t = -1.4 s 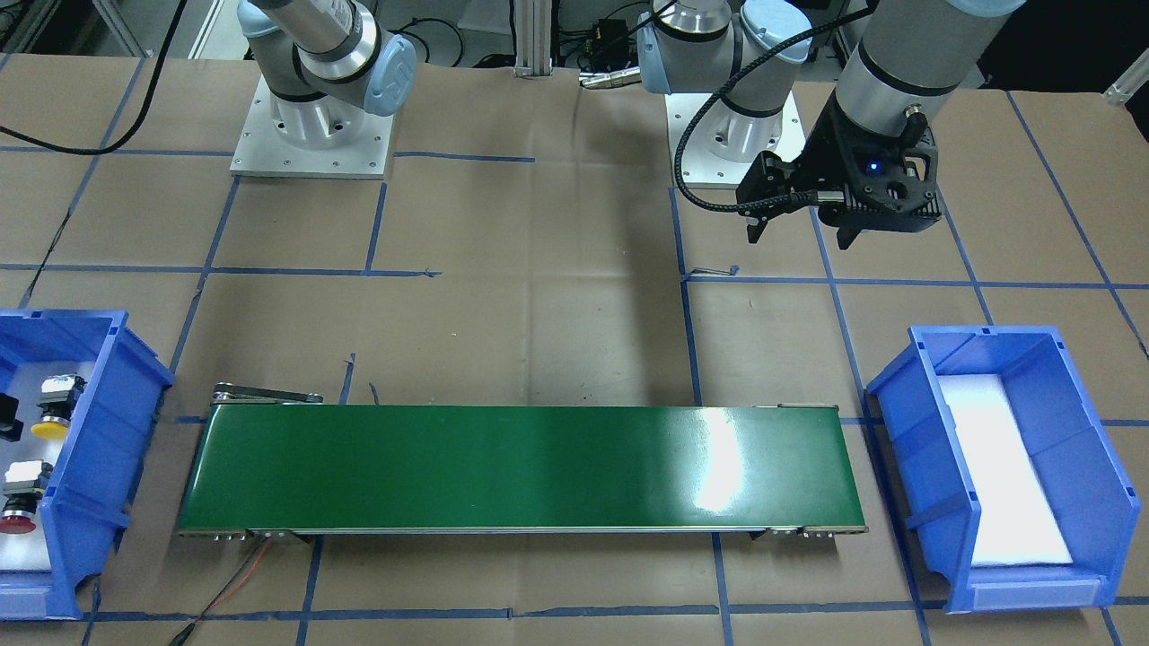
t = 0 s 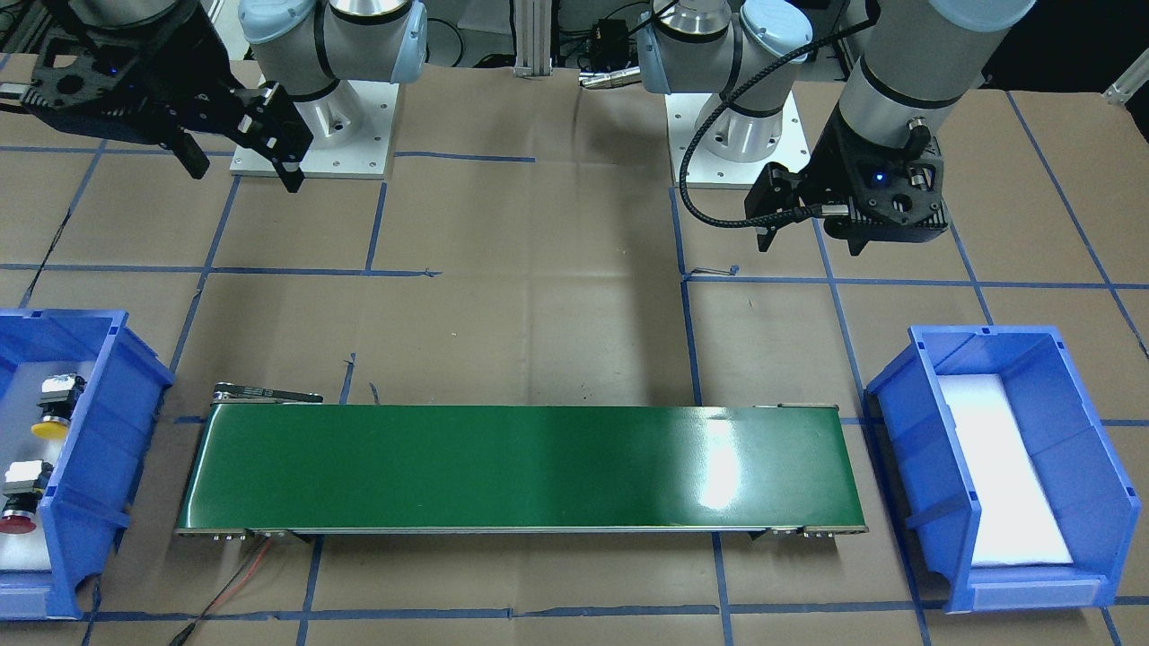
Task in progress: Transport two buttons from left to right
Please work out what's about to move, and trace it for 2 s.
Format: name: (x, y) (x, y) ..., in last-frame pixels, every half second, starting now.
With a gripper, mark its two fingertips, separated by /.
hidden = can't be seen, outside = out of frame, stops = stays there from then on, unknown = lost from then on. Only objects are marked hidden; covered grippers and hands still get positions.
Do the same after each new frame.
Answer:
robot's right gripper: (294, 189)/(208, 177) (328, 201)/(243, 188) (326, 217)/(239, 205) stops

